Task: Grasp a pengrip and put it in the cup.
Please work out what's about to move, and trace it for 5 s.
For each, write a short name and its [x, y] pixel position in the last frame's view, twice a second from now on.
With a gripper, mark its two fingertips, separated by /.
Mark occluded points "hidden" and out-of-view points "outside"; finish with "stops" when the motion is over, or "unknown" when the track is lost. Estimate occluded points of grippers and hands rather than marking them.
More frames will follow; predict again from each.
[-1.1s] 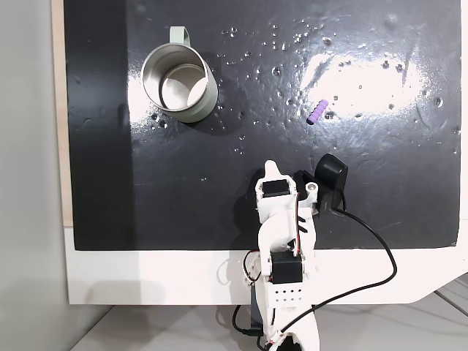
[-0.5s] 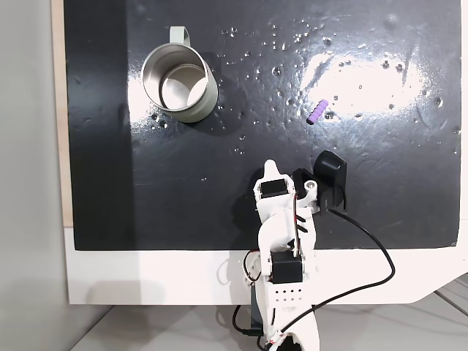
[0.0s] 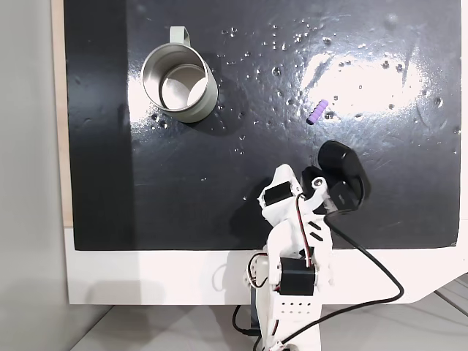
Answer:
gripper: [291, 167]/[291, 167] [331, 144]/[331, 144] [342, 136]/[326, 120] [348, 119]/[333, 100] [339, 116]/[325, 97] [323, 119]/[312, 105] [323, 120]/[322, 120] [308, 115]/[307, 114] [240, 95]/[239, 94] [204, 89]/[203, 88] [182, 71]/[182, 70]

